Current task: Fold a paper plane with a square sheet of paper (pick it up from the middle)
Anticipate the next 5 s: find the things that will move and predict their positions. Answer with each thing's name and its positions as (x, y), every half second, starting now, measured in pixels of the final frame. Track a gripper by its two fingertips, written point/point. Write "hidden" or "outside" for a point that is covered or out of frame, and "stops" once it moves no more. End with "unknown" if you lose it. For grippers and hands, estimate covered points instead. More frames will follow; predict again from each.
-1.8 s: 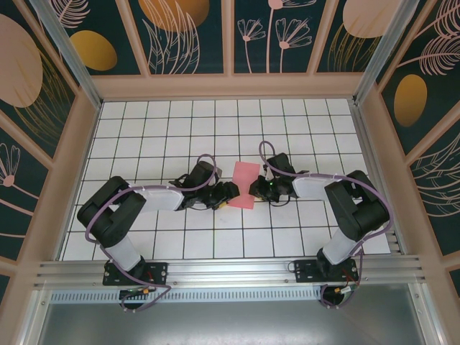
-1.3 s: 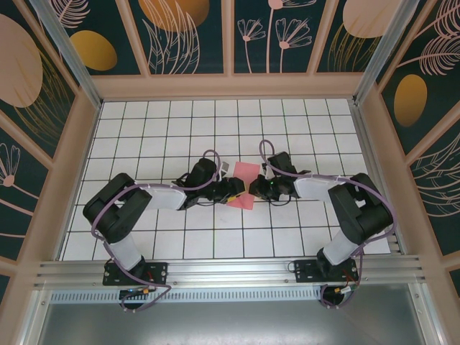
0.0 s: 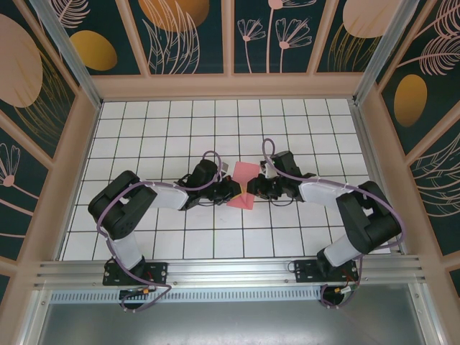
robot's right gripper: (246, 190)/(249, 191) (251, 188)/(252, 188) (255, 186)/(255, 186) (254, 185)/(255, 185) (255, 185)/(255, 185) (255, 184)/(256, 185) (255, 184)/(255, 184) stops

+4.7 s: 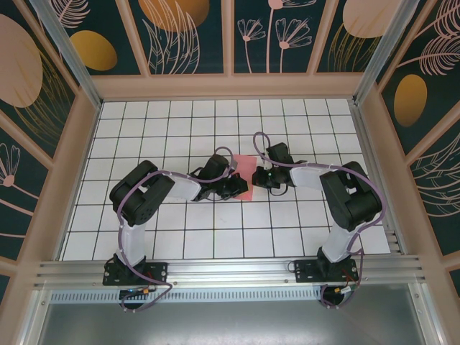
robot's left gripper: (248, 190)/(249, 189) (247, 190)/(247, 190) (246, 190)/(247, 190) (246, 190)/(247, 190) (246, 190)/(247, 190) (245, 188)/(246, 188) (245, 172)/(246, 172) (243, 177)/(244, 177) (239, 181)/(240, 180) (236, 179)/(239, 178) (229, 175)/(236, 172)

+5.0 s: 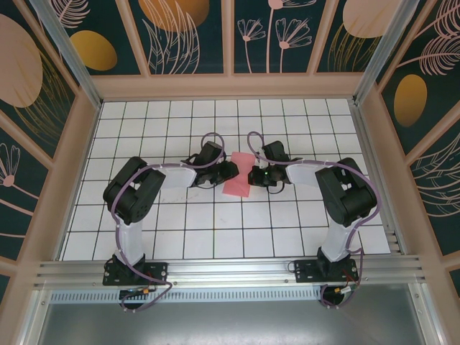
robot's left gripper: (229, 175)/(236, 172) (222, 168)/(229, 165) (235, 173)/(238, 172) (232, 173)/(238, 171) (226, 168)/(231, 166) (234, 174)/(235, 173) stops
robot's right gripper: (250, 181)/(251, 181) (250, 181)/(251, 181) (250, 181)/(250, 181) (250, 181)/(251, 181) (250, 181)/(250, 181) (250, 180)/(250, 180) (247, 179)/(248, 179) (240, 185)/(240, 185) (241, 188)/(241, 187) (243, 190)/(243, 190) (250, 194)/(251, 194)

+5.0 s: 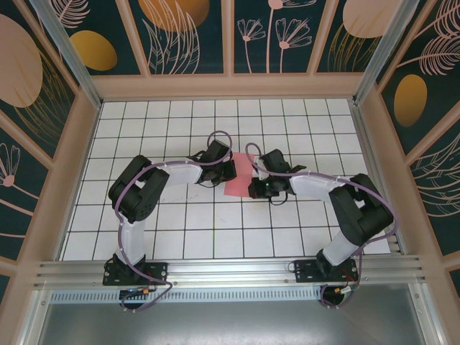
robot's left gripper: (232, 174)/(233, 174) (232, 174)/(233, 174) (232, 174)/(233, 174) (235, 173)/(236, 173) (244, 181)/(244, 180) (243, 184)/(243, 184) (238, 181)/(242, 180) (227, 171)/(232, 169) (219, 163)/(226, 161) (218, 174)/(226, 170) (226, 177)/(233, 172)
robot's right gripper: (250, 193)/(251, 193) (242, 185)/(243, 185) (246, 192)/(247, 192) (249, 196)/(249, 196) (249, 196)/(249, 196) (249, 196)/(249, 196) (249, 196)/(250, 196) (249, 196)/(249, 196) (248, 189)/(250, 190) (251, 168)/(258, 171) (246, 173)/(251, 174)

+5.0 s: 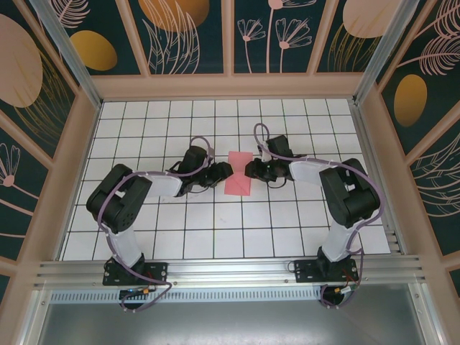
pink paper sheet: (239, 173) (240, 171) (241, 169) (242, 168) (243, 167) (230, 153) (223, 149) (224, 155) (224, 161) (221, 167) (220, 167)
robot's left gripper: (226, 177)/(233, 172) (228, 181)/(236, 175) (235, 176)/(242, 171) (240, 172)/(244, 168) (242, 170)/(243, 169) (230, 160)/(230, 160) (211, 151)/(211, 151) (215, 165)/(218, 166) (225, 165)/(239, 168) (194, 160)/(218, 158) (166, 170)/(189, 161)
robot's right gripper: (246, 173)/(251, 174) (251, 171)/(251, 171) (253, 171)/(254, 171) (254, 170)/(254, 171) (253, 167)/(259, 170) (266, 146)/(285, 154) (282, 148)/(302, 157) (289, 150)/(309, 162) (286, 151)/(304, 163) (248, 153)/(258, 157) (205, 164)/(210, 165)

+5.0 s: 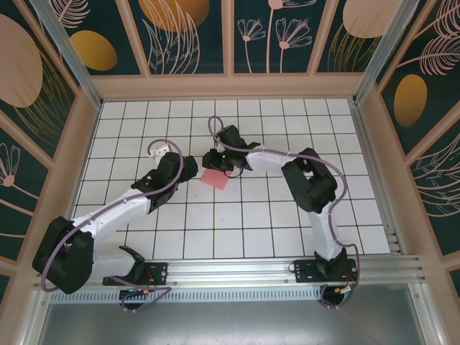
pink paper sheet: (220, 167) (228, 175) (235, 181) (235, 181) (235, 181) (235, 181) (235, 180) (235, 179) stops
robot's left gripper: (166, 171)/(189, 161) (165, 172)/(187, 162) (181, 169)/(198, 162) (220, 168)/(224, 166) (227, 174)/(228, 173) (225, 175)/(226, 175) (225, 175)/(226, 175) (225, 175)/(226, 175) (226, 176)/(227, 175) (225, 175)/(227, 174) (227, 168)/(228, 168)
robot's right gripper: (204, 164)/(210, 165) (205, 174)/(210, 174) (227, 181)/(234, 181) (248, 182)/(259, 188) (248, 181)/(257, 188) (246, 187)/(254, 193) (242, 193)/(250, 199) (243, 194)/(246, 197) (241, 189)/(242, 189) (236, 185)/(236, 186) (235, 184)/(236, 184)

